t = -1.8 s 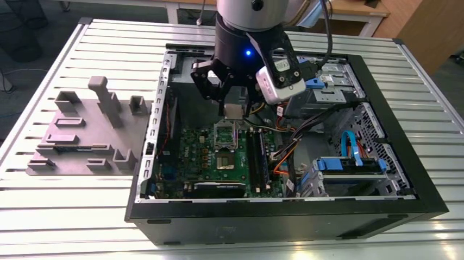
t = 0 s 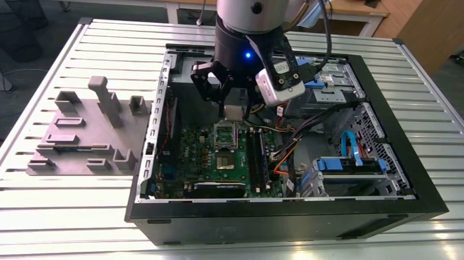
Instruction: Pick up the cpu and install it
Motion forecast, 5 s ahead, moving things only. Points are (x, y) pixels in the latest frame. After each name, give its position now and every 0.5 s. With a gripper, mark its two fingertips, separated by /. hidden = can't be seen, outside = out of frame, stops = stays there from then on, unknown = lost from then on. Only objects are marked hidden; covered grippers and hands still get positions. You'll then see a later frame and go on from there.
square silver CPU chip: (233, 113) (233, 113) (233, 114) (233, 117) (232, 120) (232, 122) (232, 126) (231, 129) (231, 133) (231, 137) (231, 140)
gripper: (246, 116)/(225, 115) (246, 116)/(224, 116) (246, 117)/(224, 116) (246, 118)/(224, 117) (245, 121)/(224, 121) (245, 124)/(224, 124) (244, 129)/(224, 129) (244, 132)/(224, 132) (244, 134)/(224, 134) (243, 138)/(224, 138) (243, 142)/(224, 143)

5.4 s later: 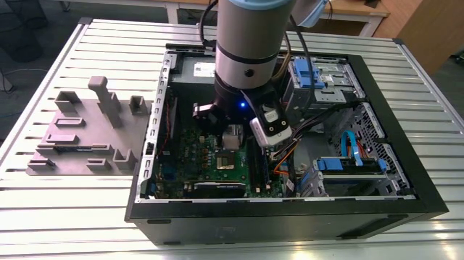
square silver CPU chip: (231, 142) (230, 145) (230, 147) (229, 149) (228, 151) (228, 152) (228, 152) (228, 152) (228, 154) (228, 156) (226, 158)
gripper: (243, 145)/(224, 145) (242, 147)/(223, 147) (242, 149)/(223, 150) (242, 152)/(223, 152) (241, 154)/(223, 154) (241, 154)/(223, 154) (241, 154)/(223, 154) (241, 154)/(223, 154) (240, 156)/(222, 155) (240, 158)/(222, 157) (239, 160)/(221, 159)

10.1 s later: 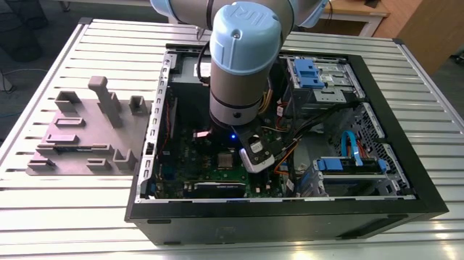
gripper: (239, 162)/(218, 162) (239, 162)/(218, 162) (239, 161)/(218, 162) (239, 161)/(218, 162) (239, 161)/(218, 162) (241, 161)/(220, 161) (241, 161)/(220, 161) (241, 161)/(220, 161) (241, 160)/(220, 160) (240, 157)/(221, 158) (236, 156)/(225, 156)

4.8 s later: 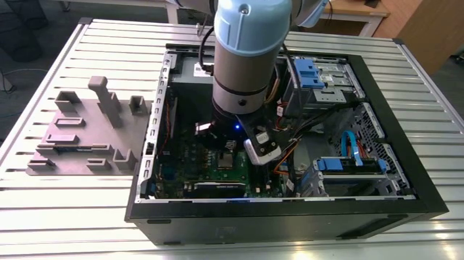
gripper: (237, 157)/(224, 157) (232, 156)/(229, 156) (231, 155)/(231, 155) (231, 155)/(231, 155) (231, 155)/(231, 155) (231, 155)/(231, 155) (231, 151)/(231, 151) (232, 147)/(232, 147) stops

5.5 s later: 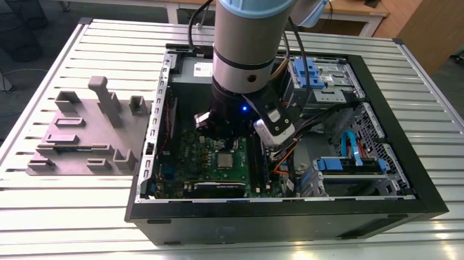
gripper: (231, 147)/(231, 147) (231, 147)/(231, 147) (231, 147)/(231, 147) (231, 147)/(231, 147) (231, 147)/(230, 147) (230, 147)/(230, 147) (230, 147)/(230, 147) (232, 148)/(232, 148) (243, 143)/(243, 143) stops

